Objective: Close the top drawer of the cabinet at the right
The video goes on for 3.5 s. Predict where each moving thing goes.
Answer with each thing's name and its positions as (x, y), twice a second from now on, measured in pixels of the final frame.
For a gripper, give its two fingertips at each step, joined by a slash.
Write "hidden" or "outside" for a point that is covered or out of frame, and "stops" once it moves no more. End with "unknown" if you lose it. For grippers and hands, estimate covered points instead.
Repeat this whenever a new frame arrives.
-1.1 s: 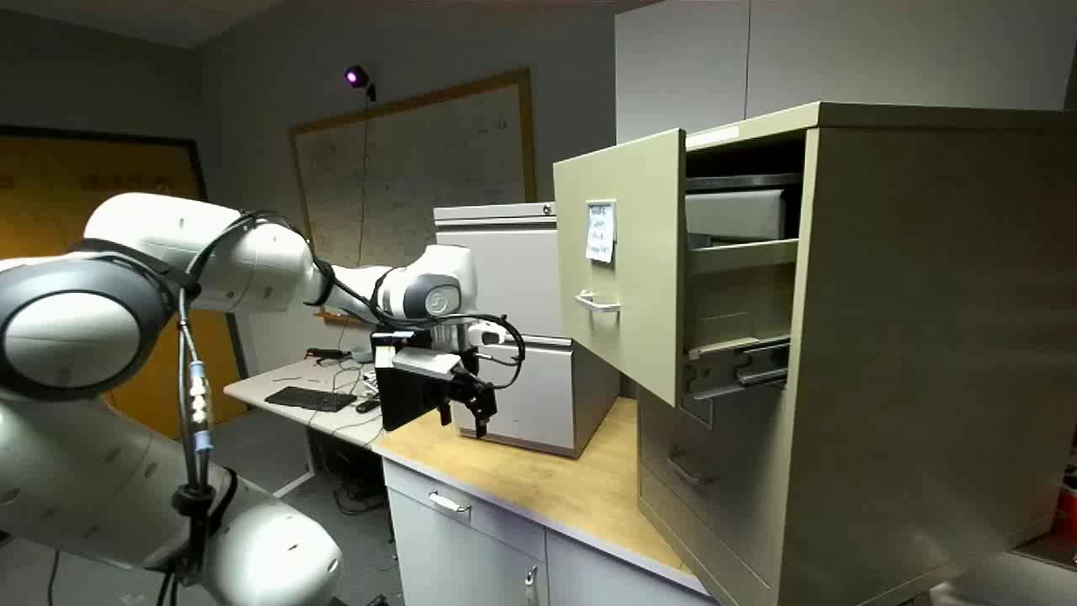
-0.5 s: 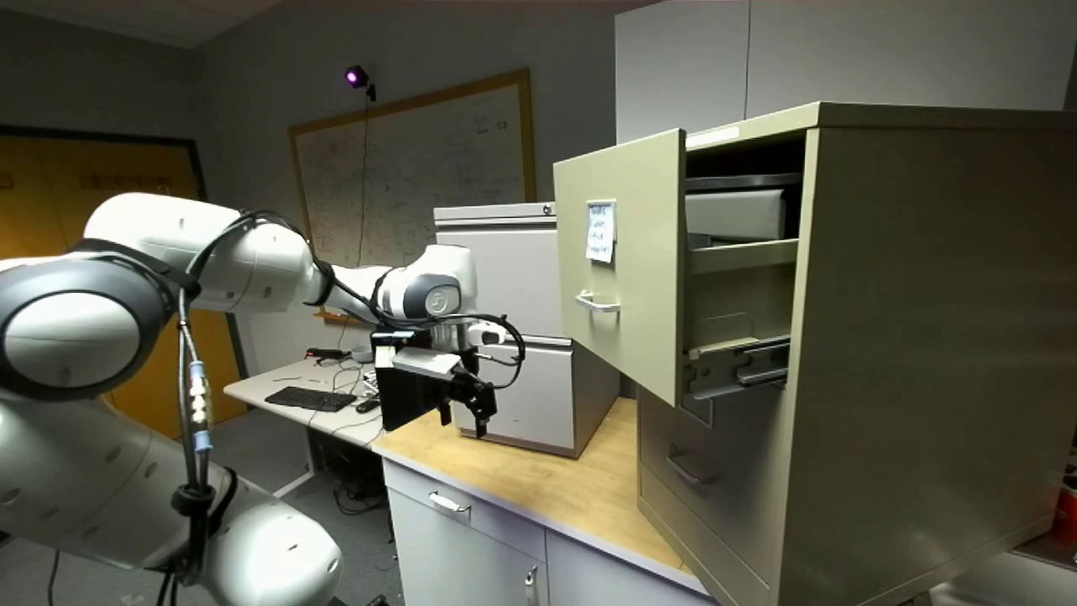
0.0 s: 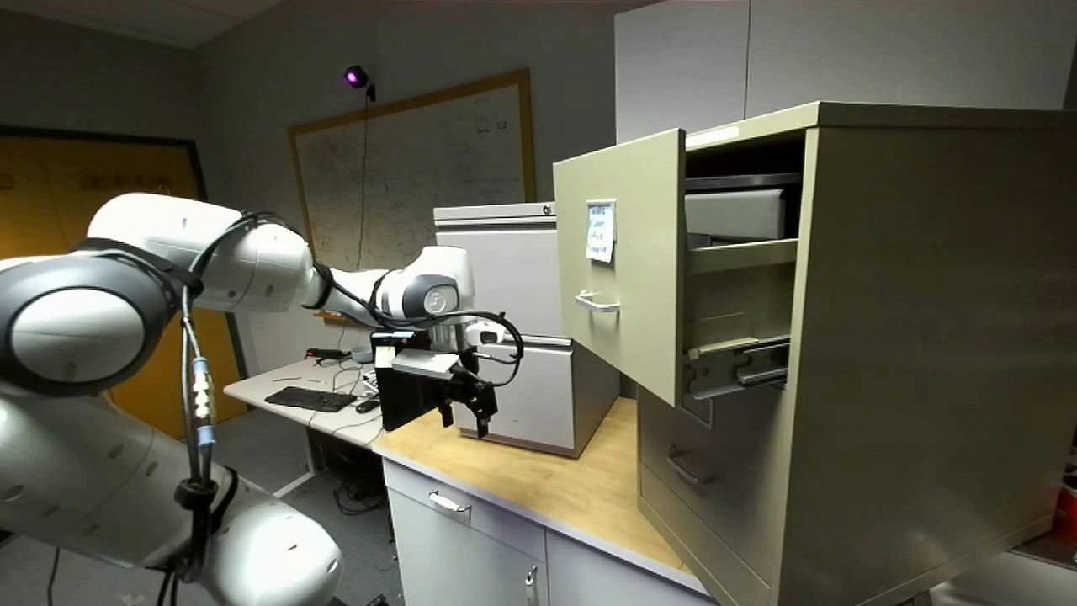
olive metal drawer with paper note: (663, 269) (663, 269) (663, 269) (663, 269) (665, 269) (666, 269) (682, 265) (707, 260)
gripper: (482, 436)/(449, 426) (494, 412)/(475, 412) (497, 365)/(495, 365) (531, 323)/(531, 323) (555, 277)/(555, 277) (572, 254)/(572, 254) (594, 252)/(594, 252) (628, 256)/(628, 256)

